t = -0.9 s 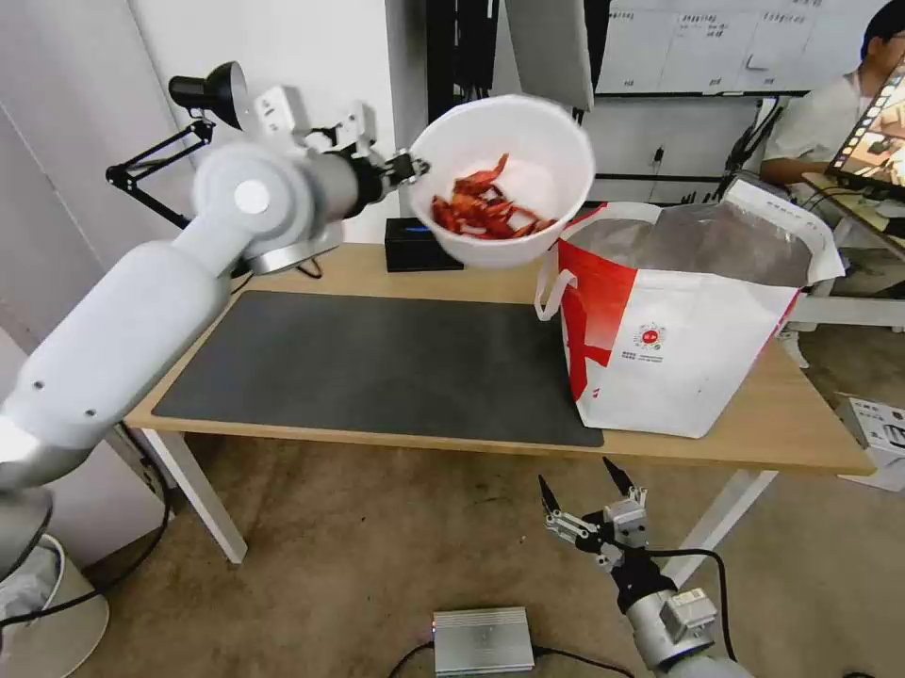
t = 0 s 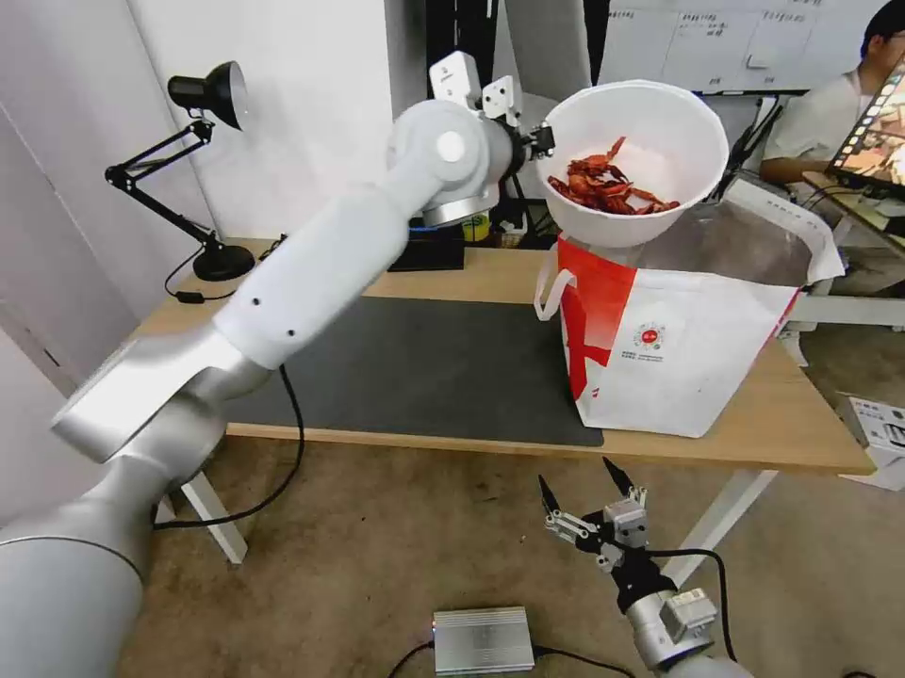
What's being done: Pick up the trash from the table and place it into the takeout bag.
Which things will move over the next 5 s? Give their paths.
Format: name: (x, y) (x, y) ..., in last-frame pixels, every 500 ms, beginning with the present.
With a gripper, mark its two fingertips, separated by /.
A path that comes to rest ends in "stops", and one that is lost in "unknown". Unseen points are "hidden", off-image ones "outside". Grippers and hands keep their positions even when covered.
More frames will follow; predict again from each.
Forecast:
white plastic bowl with crayfish shells: (632, 164) (658, 185) (664, 200) hidden hidden hidden hidden hidden hidden hidden hidden
robot's left gripper: (549, 143)/(549, 143) (577, 163)/(577, 163) (591, 176)/(591, 176) (602, 198)/(602, 198) (594, 204)/(617, 202) (566, 187)/(630, 183) (429, 232)/(487, 228) (332, 291)/(384, 284) (273, 348)/(324, 341) (267, 370)/(319, 373) (251, 409)/(307, 414)

